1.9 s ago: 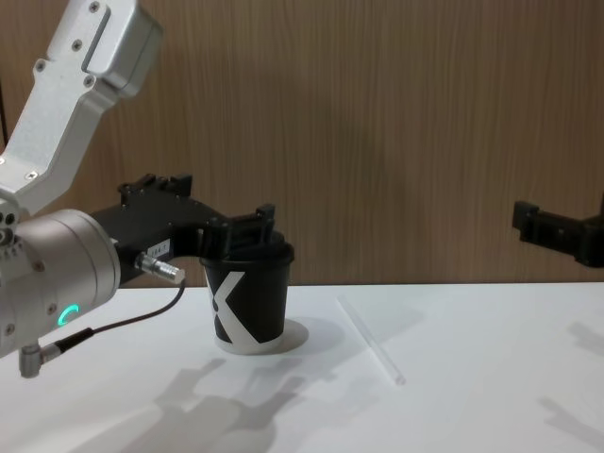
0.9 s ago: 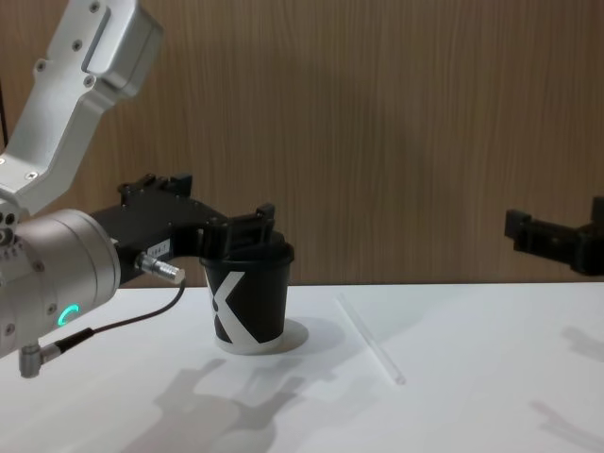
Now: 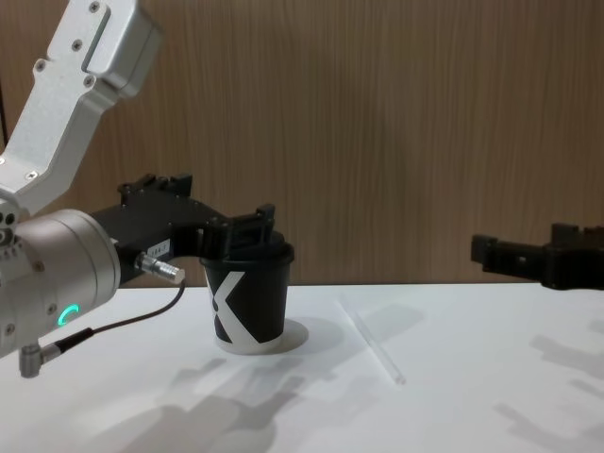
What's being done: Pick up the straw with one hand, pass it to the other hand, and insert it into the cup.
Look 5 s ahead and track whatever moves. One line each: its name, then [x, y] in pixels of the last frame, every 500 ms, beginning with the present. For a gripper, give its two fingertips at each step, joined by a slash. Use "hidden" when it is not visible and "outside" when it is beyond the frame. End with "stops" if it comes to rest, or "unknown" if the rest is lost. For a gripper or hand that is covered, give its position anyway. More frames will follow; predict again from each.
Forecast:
right gripper: [477, 248]/[557, 235] [449, 265]/[528, 248] [422, 281]/[498, 259] [399, 296]/[473, 268] [383, 308]/[457, 281] [364, 315]/[437, 291] [353, 320]/[424, 292] [350, 330]/[420, 301] [360, 346]/[432, 320] [364, 356]/[436, 334] [359, 363]/[430, 340]

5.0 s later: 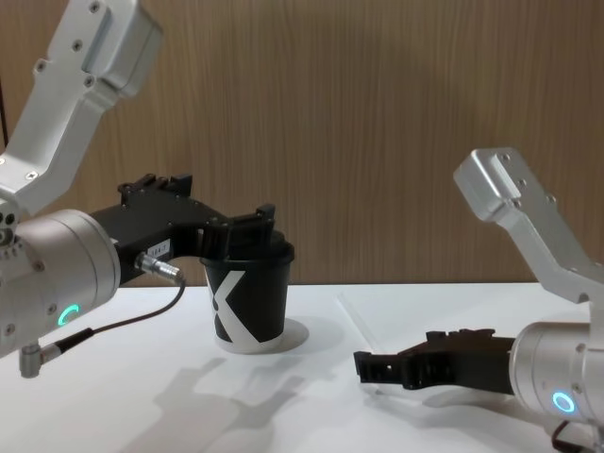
right gripper: [359, 363]/[430, 340] [354, 366]/[426, 344] [353, 369]/[424, 350] [350, 374]/[423, 355] [347, 374]/[419, 355] [347, 373]/[415, 354] [356, 371]/[411, 355] [360, 369]/[407, 355] [364, 368]/[405, 356] [367, 367]/[401, 357] [370, 366]/[398, 358]

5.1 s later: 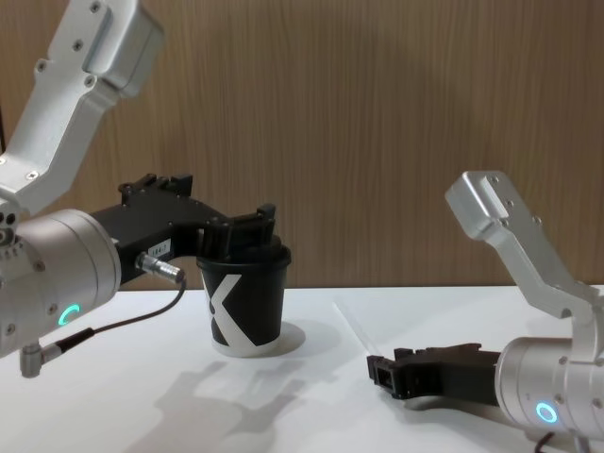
translucent white straw: [367, 344] [367, 344] [354, 340] [341, 340] [342, 339] [345, 338] [361, 323] [374, 277] [406, 228] [438, 179] [447, 111]
right gripper: [371, 366]/[397, 359] [375, 366]/[394, 360] [378, 365]/[392, 360] [381, 365]/[390, 361] [382, 365]/[390, 361] [385, 364]/[393, 361] [402, 348]/[410, 344] [416, 305]/[424, 302] [455, 262]/[463, 258] [494, 219]/[502, 214] [512, 163]/[520, 158]

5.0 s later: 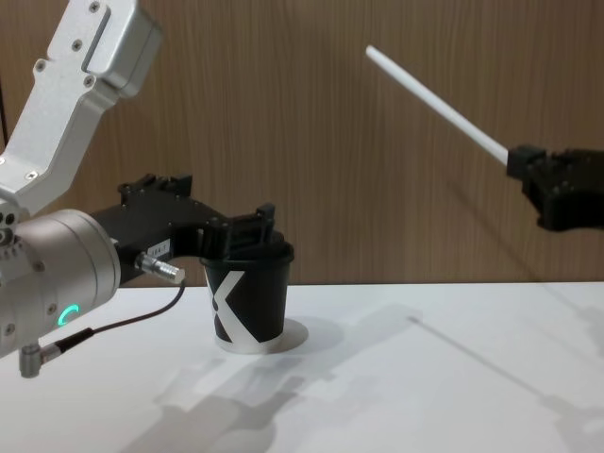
translucent white straw: [447, 111] [445, 46] [428, 8] [418, 0] stops
left gripper: [269, 212]/[186, 183] [269, 212]/[186, 183] [269, 212]/[186, 183] [269, 212]/[186, 183] [269, 205]/[187, 179] [268, 188]/[188, 170] [271, 163]/[195, 158] [291, 110]/[222, 133] [313, 55]/[250, 106] [341, 3]/[285, 70] [369, 0]/[319, 41]
right gripper: [512, 163]/[520, 158] [503, 101]/[512, 93] [482, 64]/[491, 55] [465, 50]/[474, 40] [459, 46]/[469, 36] stops

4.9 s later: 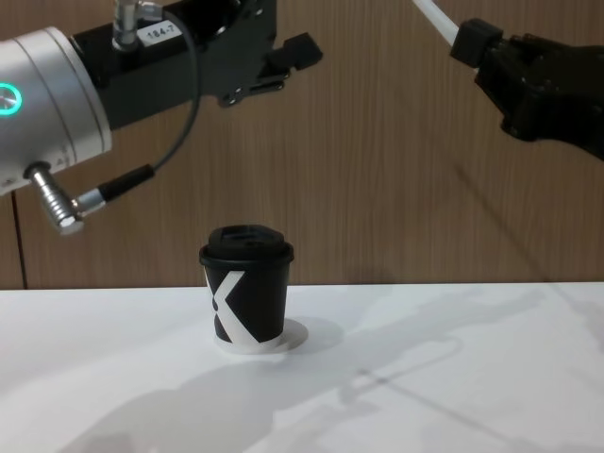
left gripper: [363, 0]/[312, 47] [390, 0]/[347, 18] [412, 0]/[371, 0] [427, 0]/[387, 0] [434, 0]/[395, 1] [436, 0]/[397, 0] [435, 0]/[399, 0] [425, 0]/[400, 0] [415, 0]/[402, 0] stops

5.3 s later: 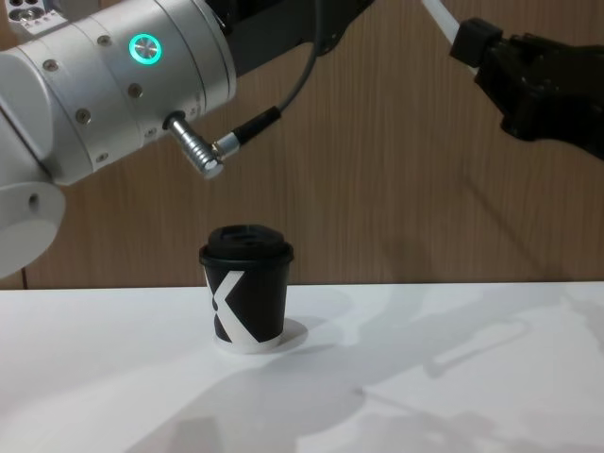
translucent white straw: [423, 0] [424, 0] [426, 0] [406, 0] [382, 0] [350, 7] [309, 16] [269, 25] [229, 33] [227, 55] [237, 77]
left gripper: [411, 0]/[404, 0] [411, 0]/[404, 0] [411, 0]/[404, 0] [391, 0]/[384, 0] [365, 0]/[357, 0] [335, 0]/[325, 0] [302, 0]/[291, 0] [267, 0]/[256, 0] [231, 0]/[220, 0] [234, 20]/[222, 19] [245, 57]/[233, 55]
right gripper: [457, 44]/[466, 35] [442, 44]/[476, 31] [428, 44]/[485, 26] [421, 47]/[491, 26] stops

